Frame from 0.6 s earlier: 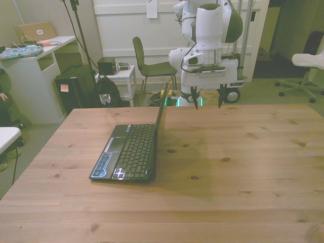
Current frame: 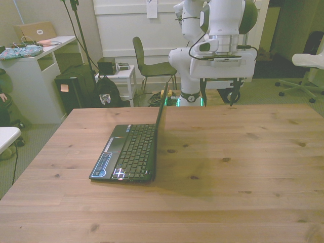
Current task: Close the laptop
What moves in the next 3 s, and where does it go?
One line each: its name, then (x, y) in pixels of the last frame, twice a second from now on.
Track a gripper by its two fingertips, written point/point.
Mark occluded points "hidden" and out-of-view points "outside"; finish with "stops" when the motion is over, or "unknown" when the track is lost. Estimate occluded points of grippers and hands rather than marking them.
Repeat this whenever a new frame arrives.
black laptop: (136, 146) (136, 146) (136, 146) (136, 146) (135, 146) (131, 146) (128, 147)
gripper: (207, 103)/(230, 103) (195, 110)/(221, 111) (196, 109)/(221, 110) (198, 108)/(210, 109) (188, 107)/(192, 107) (161, 106)/(161, 106) (130, 115)/(130, 115)

